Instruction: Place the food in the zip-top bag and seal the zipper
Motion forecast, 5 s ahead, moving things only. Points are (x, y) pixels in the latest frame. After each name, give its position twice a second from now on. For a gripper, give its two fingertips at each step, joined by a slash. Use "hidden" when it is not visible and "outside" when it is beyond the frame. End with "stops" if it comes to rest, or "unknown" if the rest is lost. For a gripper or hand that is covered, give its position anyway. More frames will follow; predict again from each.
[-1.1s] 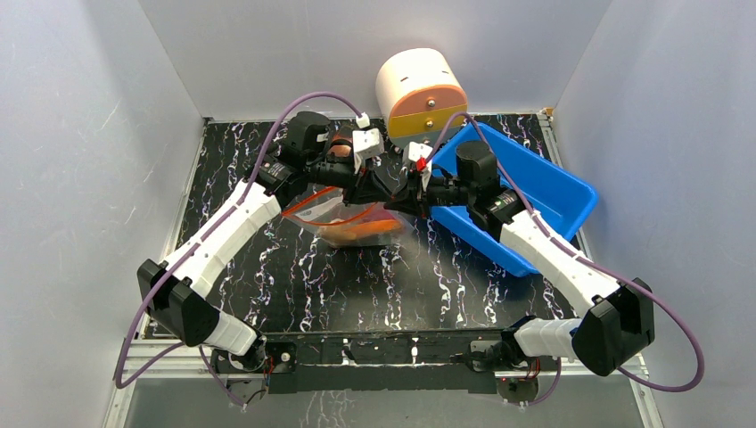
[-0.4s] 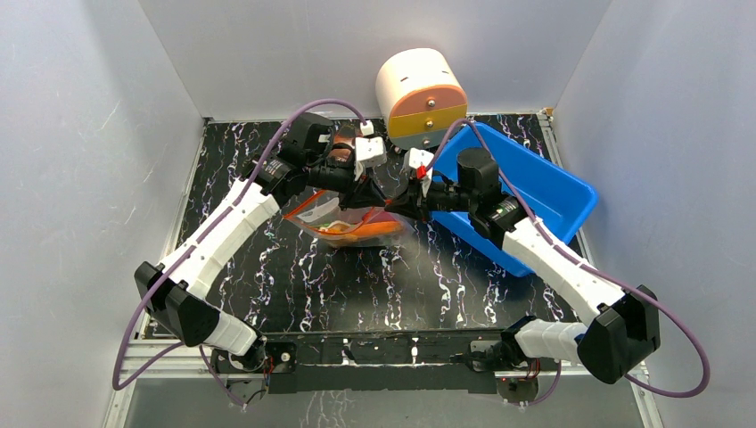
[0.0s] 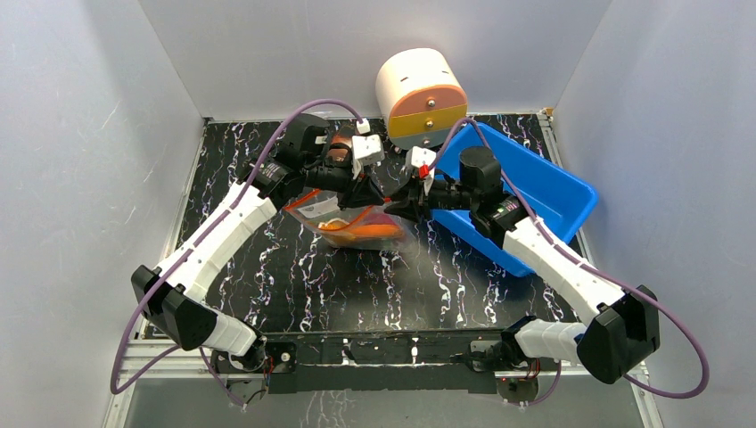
clear zip-top bag of toy food: (353, 221) (353, 220) (353, 220) (353, 223) (353, 224) (353, 225) (353, 225) (354, 226) (352, 225) (352, 227) (355, 238)
robot's left gripper: (384, 199)/(384, 200) (386, 196)/(386, 197) (385, 197)/(385, 197) (381, 202)/(381, 202) (376, 204)/(376, 204) (373, 203)/(373, 203) (373, 203)/(373, 204) (372, 204)/(372, 204) (367, 205)/(367, 205) (356, 206)/(356, 207) (343, 212)/(343, 213)

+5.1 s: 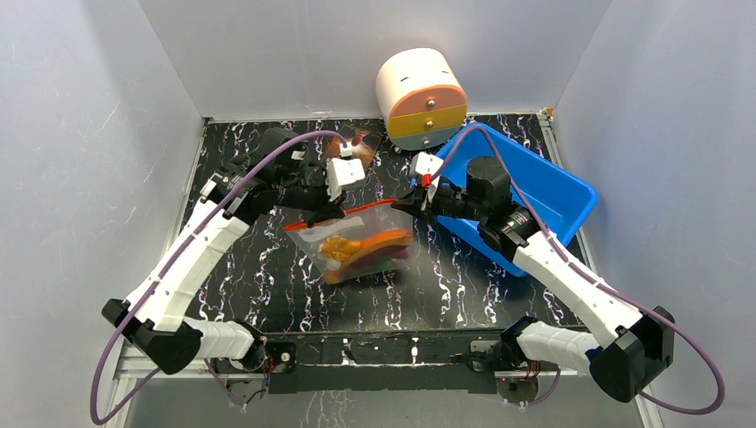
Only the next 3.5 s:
clear zip-top bag of toy food: (356, 240) (364, 244) (377, 252) (379, 252) (368, 237) (352, 224) (346, 226) (346, 226)
robot's left gripper: (344, 212)/(344, 212) (327, 225)/(327, 225) (320, 235)/(320, 235) (319, 236)/(319, 236) (314, 214)/(314, 214) (297, 195)/(304, 198) (282, 187)/(316, 186) (293, 193)/(323, 186)
robot's right gripper: (391, 203)/(391, 203) (405, 207)/(405, 207) (425, 215)/(425, 215) (424, 216)/(424, 216) (418, 199)/(431, 181) (420, 185)/(448, 168) (427, 177)/(457, 177) (442, 187)/(471, 190)

